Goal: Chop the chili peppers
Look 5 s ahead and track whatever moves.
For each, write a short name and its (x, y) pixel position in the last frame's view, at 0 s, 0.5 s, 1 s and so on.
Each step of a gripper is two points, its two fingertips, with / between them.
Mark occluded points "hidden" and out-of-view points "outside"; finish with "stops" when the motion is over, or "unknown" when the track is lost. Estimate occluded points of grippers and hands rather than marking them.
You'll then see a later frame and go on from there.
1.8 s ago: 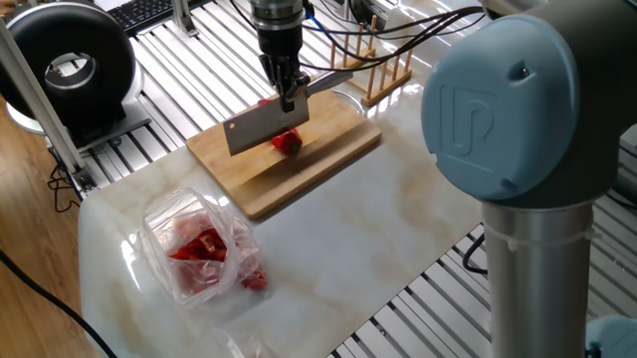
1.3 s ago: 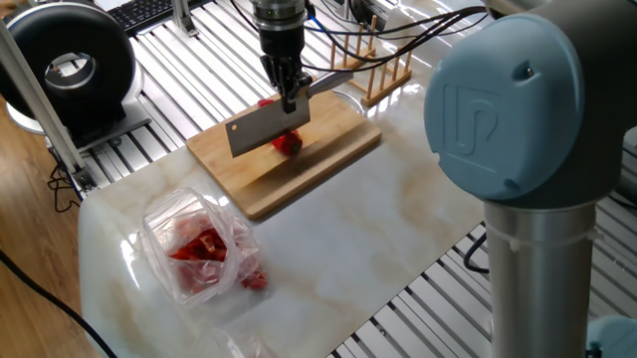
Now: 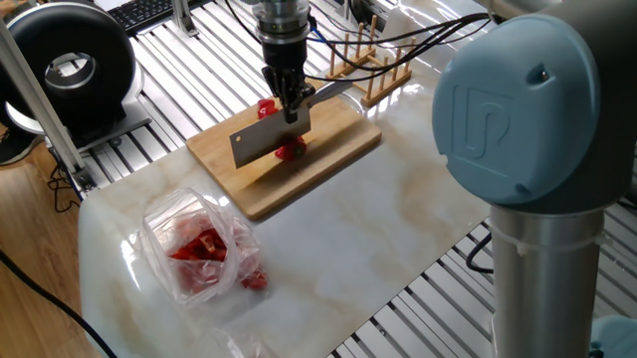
steel cleaver: (282, 129) (283, 122) (288, 114) (289, 115) (287, 119) (286, 122) stops
gripper: (291, 121)/(291, 121) (293, 114)/(292, 113) (299, 105)/(298, 104) (299, 107)/(298, 107) (296, 112)/(296, 112) stops

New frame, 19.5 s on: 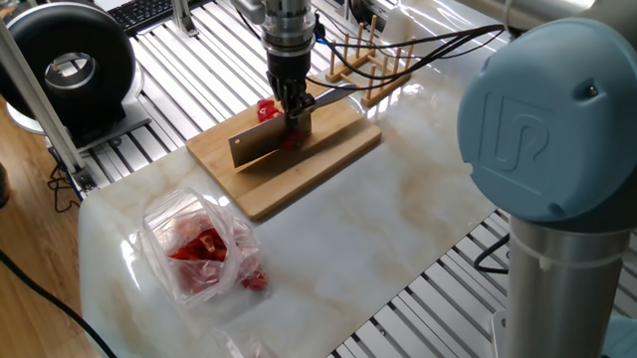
red chili stem end: (293, 141) (293, 141) (293, 141) (297, 144) (302, 147) stops

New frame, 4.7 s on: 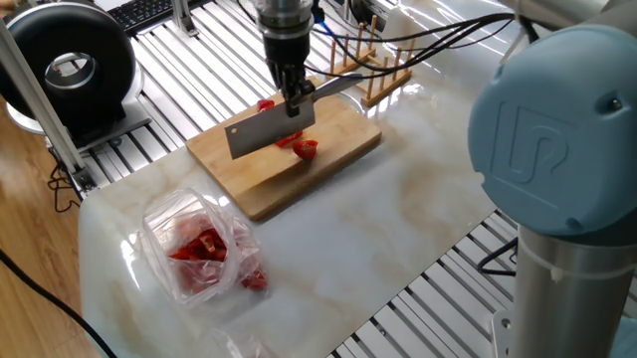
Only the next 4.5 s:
steel cleaver: (283, 122) (291, 123) (300, 125) (305, 119) (302, 104) (309, 95) (321, 85) (330, 76) (325, 76) (320, 73)
gripper: (293, 115)/(292, 115) (303, 110)/(303, 110) (313, 117)/(312, 117) (314, 118)/(314, 118) (311, 107)/(311, 106) (310, 90)/(310, 89) (323, 74)/(323, 74) (332, 80)/(332, 79) (327, 78)/(327, 78) (321, 77)/(321, 76)

